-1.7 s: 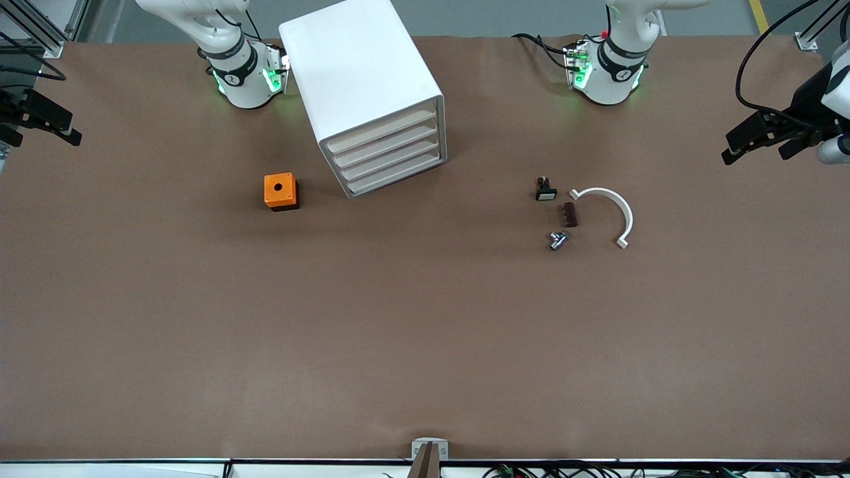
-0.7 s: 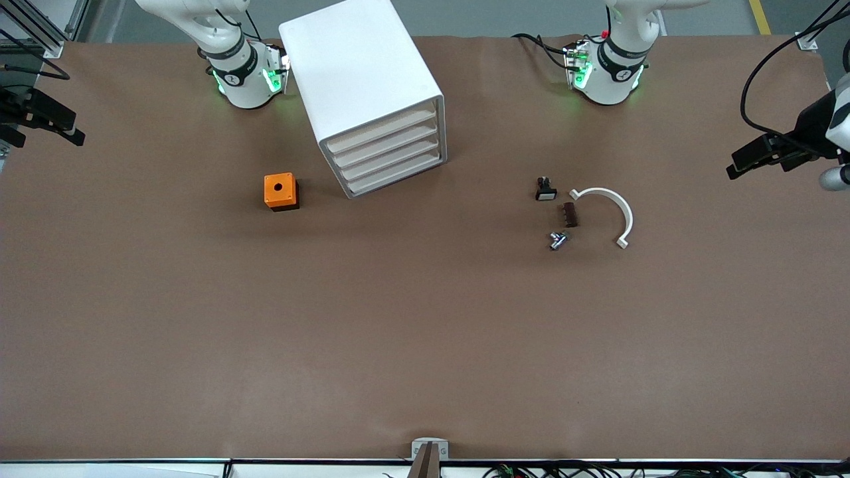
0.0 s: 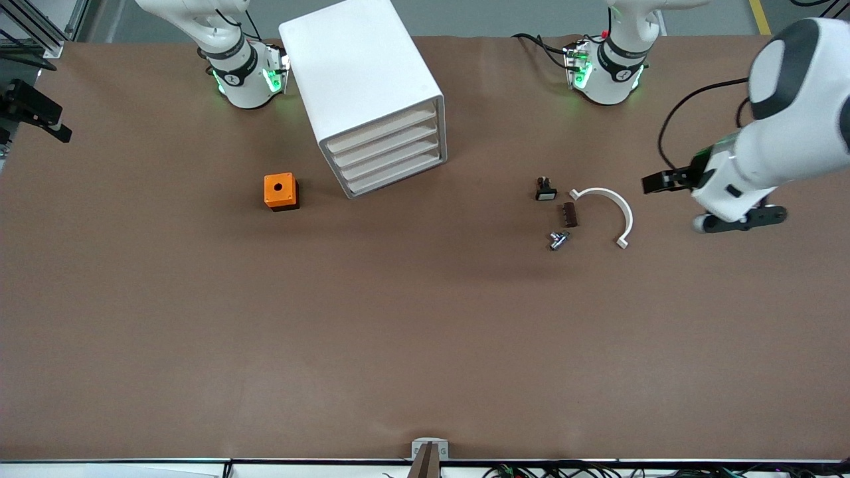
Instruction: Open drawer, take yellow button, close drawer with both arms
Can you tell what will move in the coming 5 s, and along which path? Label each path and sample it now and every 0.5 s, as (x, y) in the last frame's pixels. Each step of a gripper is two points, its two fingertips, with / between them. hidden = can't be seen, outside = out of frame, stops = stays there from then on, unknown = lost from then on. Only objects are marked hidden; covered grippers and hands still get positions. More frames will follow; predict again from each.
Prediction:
white drawer: (360, 74) (360, 74) (360, 74) (360, 74) (360, 74) (360, 74) (360, 74) (360, 74) (360, 74) (365, 84) (376, 108)
robot's left gripper: (647, 187)/(693, 180) (554, 175)/(594, 154) (496, 177)/(523, 141) (458, 172)/(470, 136) (441, 161)/(445, 133) (426, 147)/(428, 124) (416, 127)/(416, 106) (411, 112)/(412, 102) (410, 108)/(410, 105) (413, 113)/(413, 110) (427, 140)/(426, 138)
robot's right gripper: (10, 140)/(68, 138) (18, 151)/(74, 150) (44, 184)/(96, 184) (53, 194)/(103, 194) (63, 201)/(111, 202) (73, 207)/(118, 212) (105, 203)/(146, 215) (132, 198)/(173, 214) (183, 191)/(221, 215) (263, 181)/(294, 211) (299, 177)/(327, 209)

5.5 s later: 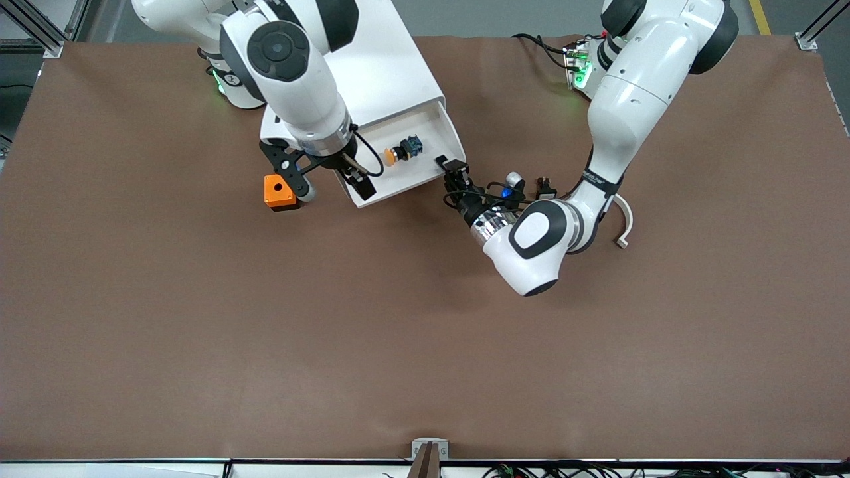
white drawer: (385, 127) (392, 142) (392, 142) (392, 142) (392, 142) (392, 142) (392, 142) (392, 142) (390, 138) (380, 122) (375, 108)
yellow push button: (404, 150) (412, 163) (412, 163) (412, 163) (411, 167) (403, 172) (348, 186) (291, 202) (191, 241) (133, 268) (126, 278)
robot's left gripper: (438, 158)/(438, 155) (447, 174)/(447, 169) (448, 194)/(448, 174) (449, 214)/(457, 182) (462, 231)/(483, 195) (465, 233)/(493, 200) (474, 253)/(503, 225) (454, 239)/(486, 216) (423, 208)/(456, 187) (407, 191)/(441, 173) (395, 175)/(428, 157)
robot's right gripper: (339, 162)/(365, 194) (380, 152)/(403, 185) (402, 157)/(423, 188) (407, 153)/(428, 183) (405, 156)/(430, 183) (411, 161)/(426, 175) (393, 165)/(407, 178) (298, 189)/(315, 202) (191, 226)/(210, 235) (133, 259)/(152, 262) (115, 271)/(132, 272)

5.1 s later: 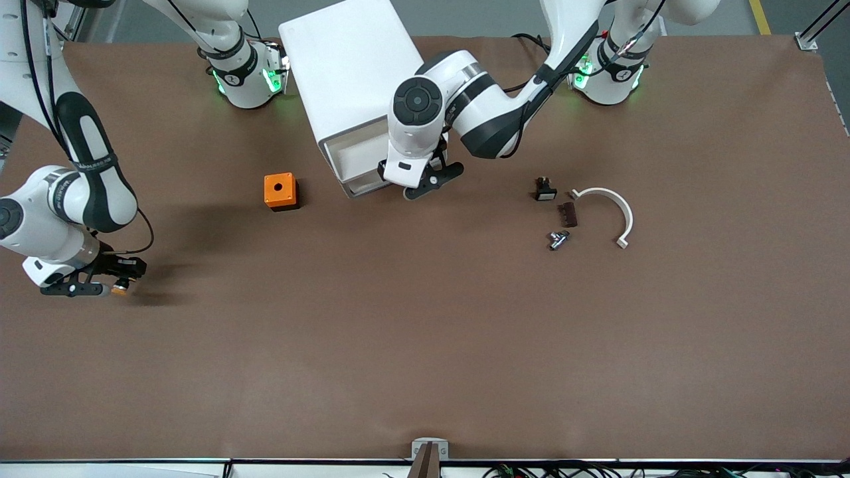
white drawer: (373, 105) (369, 95) (365, 87) (364, 84) (364, 84) (362, 80) stops
yellow push button: (124, 280) (138, 283) stops
robot's left gripper: (393, 173)/(427, 155) (387, 163)/(420, 144) (381, 152)/(413, 134) (378, 146)/(410, 127) (379, 148)/(411, 129) (437, 194)/(470, 167) (530, 182)/(572, 160) (620, 178)/(669, 161) (689, 139)/(743, 133) (718, 133)/(772, 135) (740, 165)/(797, 164)
robot's right gripper: (120, 274)/(137, 274) (135, 280)/(151, 278) (122, 284)/(156, 281) (110, 273)/(145, 273) (91, 236)/(133, 239) (82, 208)/(128, 210) (83, 211)/(132, 213) (52, 191)/(106, 194) (42, 175)/(98, 177) (44, 165)/(99, 167) (44, 155)/(97, 157)

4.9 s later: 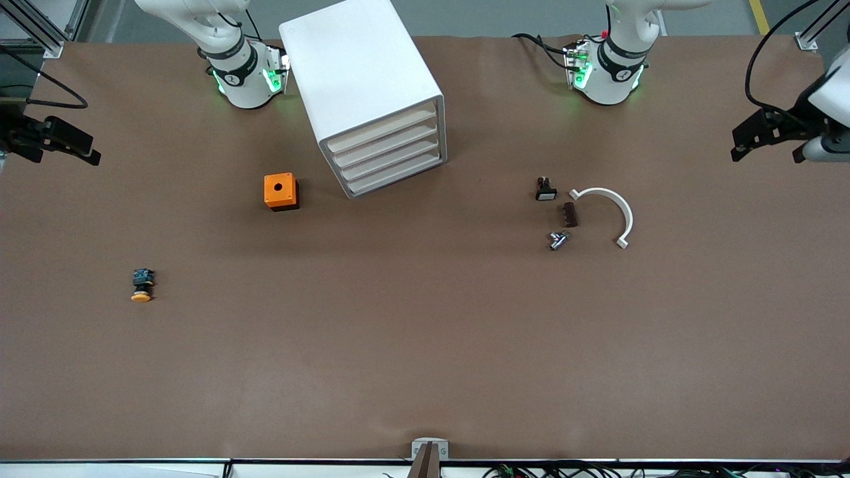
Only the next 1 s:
robot's left gripper: (736, 158)/(793, 158) (735, 182)/(791, 180) (737, 190)/(794, 188)

